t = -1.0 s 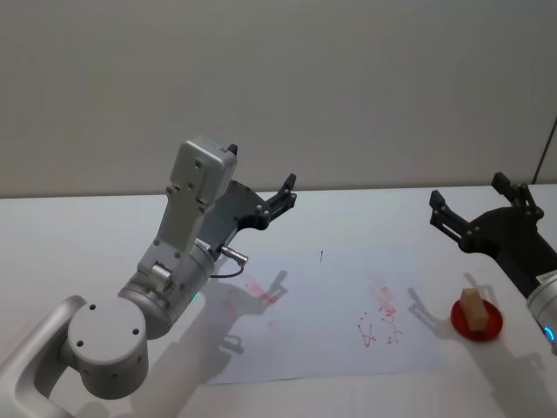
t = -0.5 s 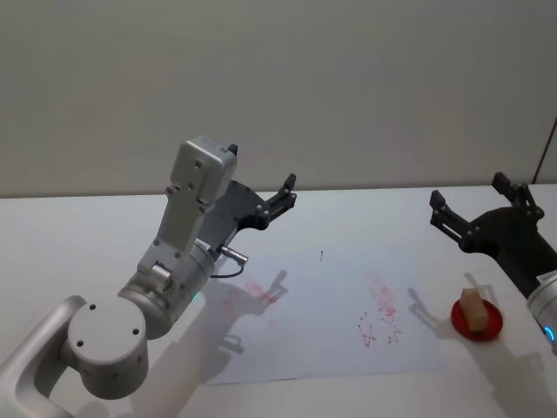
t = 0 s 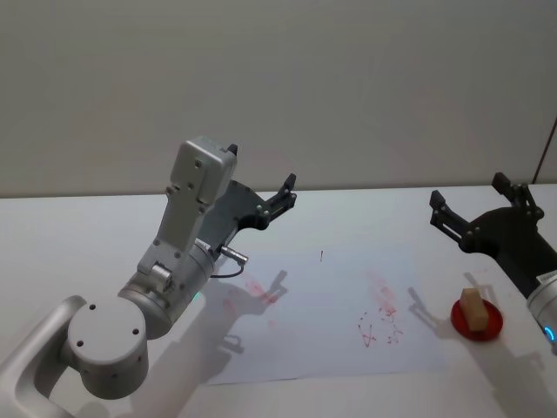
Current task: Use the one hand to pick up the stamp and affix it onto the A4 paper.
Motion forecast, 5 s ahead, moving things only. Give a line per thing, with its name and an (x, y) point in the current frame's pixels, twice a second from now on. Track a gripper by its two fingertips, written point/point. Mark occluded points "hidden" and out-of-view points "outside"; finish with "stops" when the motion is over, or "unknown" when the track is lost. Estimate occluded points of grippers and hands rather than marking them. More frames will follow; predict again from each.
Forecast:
wooden stamp block: (473, 310) (473, 310) (473, 310) (473, 310) (473, 310) (473, 310) (473, 310) (473, 310) (471, 306) (468, 300) (431, 263)
robot's right gripper: (436, 198)/(495, 180) (436, 198)/(495, 180) (436, 198)/(495, 180) (448, 212)/(509, 196) (479, 258)/(541, 245) (464, 285)/(522, 270) (450, 304)/(504, 288) (448, 307)/(492, 294) (459, 306)/(478, 300) (460, 296)/(472, 292) (424, 257)/(435, 251)

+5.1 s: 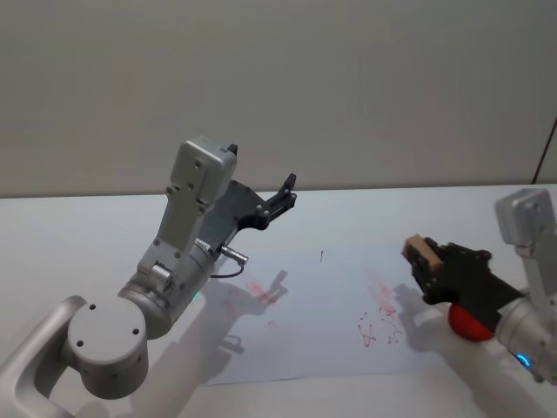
wooden stamp block: (423, 256) (367, 269) (339, 293) (331, 301) (334, 276) (386, 267) (450, 262) (503, 281) (505, 297) (496, 300) (491, 303)
robot's right gripper: (414, 253)/(425, 247) (356, 262)/(365, 255) (328, 296)/(336, 288) (321, 304)/(329, 296) (322, 284)/(330, 276) (360, 230)/(370, 222) (436, 240)/(447, 233) (499, 280)/(511, 276) (499, 295)/(511, 290) (482, 296)/(493, 291) (469, 302)/(493, 290)

